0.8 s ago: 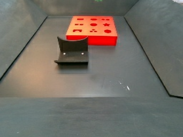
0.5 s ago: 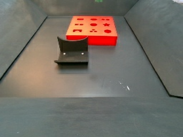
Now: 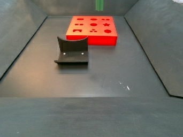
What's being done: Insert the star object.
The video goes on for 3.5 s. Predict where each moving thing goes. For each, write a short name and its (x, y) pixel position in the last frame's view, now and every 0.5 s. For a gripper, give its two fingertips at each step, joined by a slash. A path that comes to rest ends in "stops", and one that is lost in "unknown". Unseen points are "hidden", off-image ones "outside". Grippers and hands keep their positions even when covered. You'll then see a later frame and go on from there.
green star peg: (99, 5) (100, 8) (105, 9) (106, 10) (106, 11) (107, 12) (108, 14) (108, 17)
robot gripper: outside outside outside outside outside (103, 1)/(112, 1) (103, 6)/(112, 7) (103, 11)/(112, 11)

